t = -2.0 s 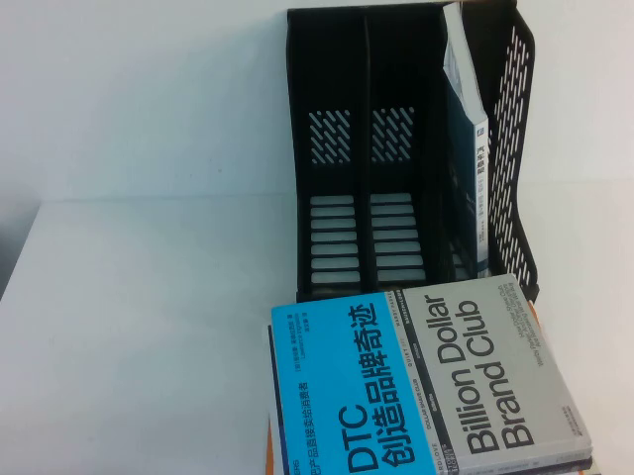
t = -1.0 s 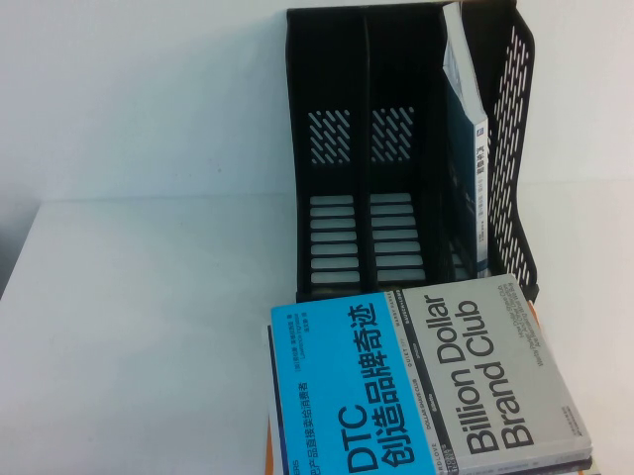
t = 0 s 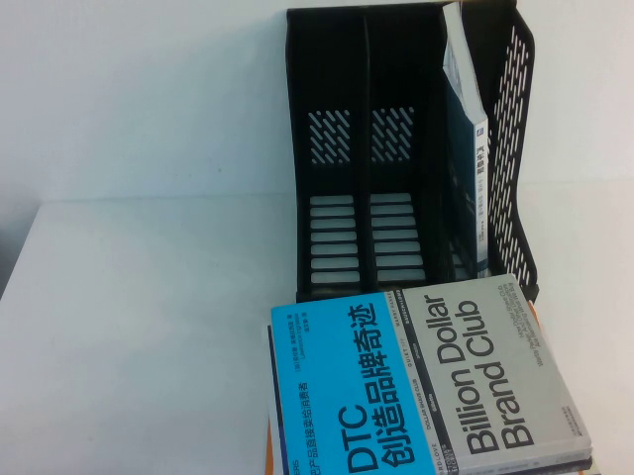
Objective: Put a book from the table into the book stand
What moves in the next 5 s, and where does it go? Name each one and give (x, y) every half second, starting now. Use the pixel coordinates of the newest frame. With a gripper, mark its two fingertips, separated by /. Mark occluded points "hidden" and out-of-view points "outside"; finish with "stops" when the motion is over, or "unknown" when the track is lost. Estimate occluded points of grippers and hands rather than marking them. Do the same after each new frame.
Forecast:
blue and grey DTC book: (416, 381) (416, 381) (416, 381) (416, 381) (416, 381) (416, 381) (416, 381) (416, 381) (386, 380) (370, 376) (350, 372)
robot's left gripper: outside outside outside outside outside outside (164, 436)/(164, 436) (195, 402)/(203, 393) (209, 413)/(230, 391) (234, 399)/(258, 368) (277, 404)/(294, 366)
robot's right gripper: outside outside outside outside outside outside (622, 401)/(622, 401) (579, 395)/(579, 395) (541, 410)/(541, 410) (506, 381)/(506, 381) (481, 369)/(481, 369)

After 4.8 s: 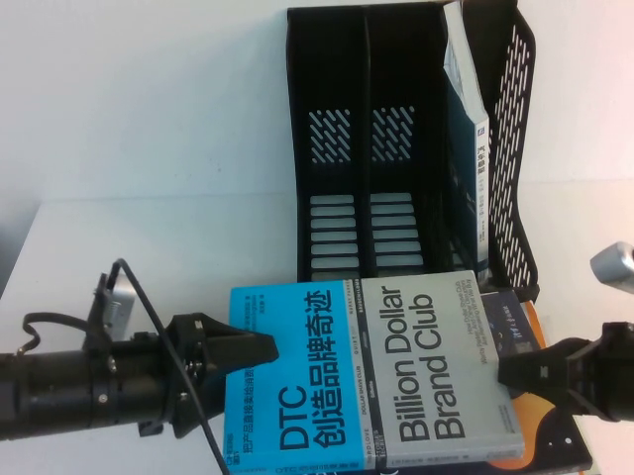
blue and grey DTC book: (363, 373) (332, 371) (334, 366) (315, 245) (296, 123) (284, 127) (259, 152) (271, 150) (298, 140) (306, 157) (313, 170)
robot's left gripper: (268, 388)/(287, 352) (283, 402)/(298, 366) (288, 386)/(293, 375) (256, 273)/(265, 263) (263, 71)/(280, 61) (265, 107)/(285, 100) (254, 124)/(274, 119) (255, 110)/(275, 103) (295, 146)/(312, 139) (300, 117)/(332, 106) outside
robot's right gripper: (498, 371)/(498, 371) (466, 370)/(466, 370) (470, 366)/(470, 366) (581, 294)/(581, 294) (584, 291)/(584, 291) (579, 343)/(579, 343) (588, 379)/(588, 379) (594, 375)/(594, 375) (595, 374)/(595, 374) (607, 372)/(607, 372) (534, 353)/(534, 353)

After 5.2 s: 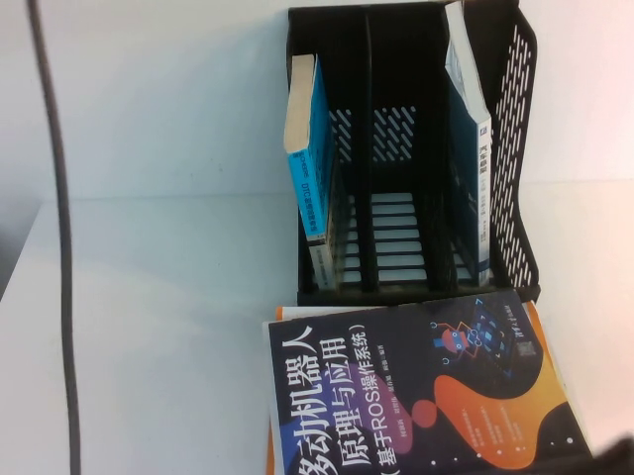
robot's left gripper: outside outside (11, 266)/(11, 266) (38, 310)/(39, 311) (39, 311)/(39, 311) outside outside outside outside stops
robot's right gripper: (506, 473)/(506, 473) outside outside outside outside stops

